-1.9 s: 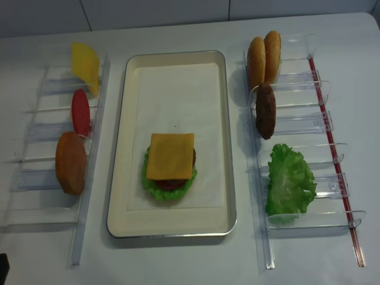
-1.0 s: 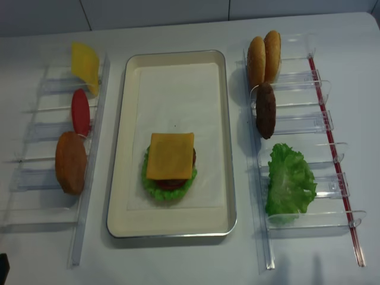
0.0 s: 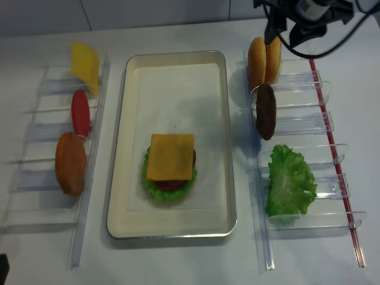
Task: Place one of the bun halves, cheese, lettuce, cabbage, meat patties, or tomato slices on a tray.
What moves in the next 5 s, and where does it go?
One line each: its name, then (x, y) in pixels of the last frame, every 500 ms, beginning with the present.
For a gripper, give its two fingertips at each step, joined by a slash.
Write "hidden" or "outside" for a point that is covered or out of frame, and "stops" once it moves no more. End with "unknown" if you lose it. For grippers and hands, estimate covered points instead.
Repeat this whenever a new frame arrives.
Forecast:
sesame bun top half: (256, 63) (256, 63) (256, 63) (256, 63) (255, 63) (244, 50) (227, 28) (210, 58) (193, 97) (177, 112) (167, 128)
black robot gripper: (267, 43)/(292, 46) (250, 42)/(274, 45) (247, 53)/(269, 55) (248, 57)/(268, 59) (250, 59)/(265, 60) (242, 43)/(255, 44) (226, 16)/(241, 18) (212, 43)/(226, 49) (198, 81)/(212, 91) (181, 101)/(195, 112) (171, 117)/(185, 129)

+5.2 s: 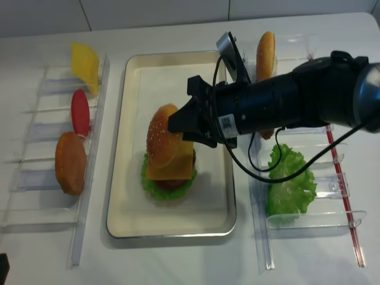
sesame bun top half: (164, 136) (165, 137) (166, 139) (167, 140) (165, 143) (166, 147) (166, 153) stops
black robot gripper: (169, 124)/(183, 137) (169, 125)/(183, 138) (170, 127)/(183, 139) (170, 128)/(183, 140) (169, 133)/(182, 144) (171, 138)/(183, 148) (176, 149)/(188, 159) (183, 147)/(196, 157) (224, 134)/(235, 140) (266, 121)/(275, 122) (291, 113)/(300, 111)

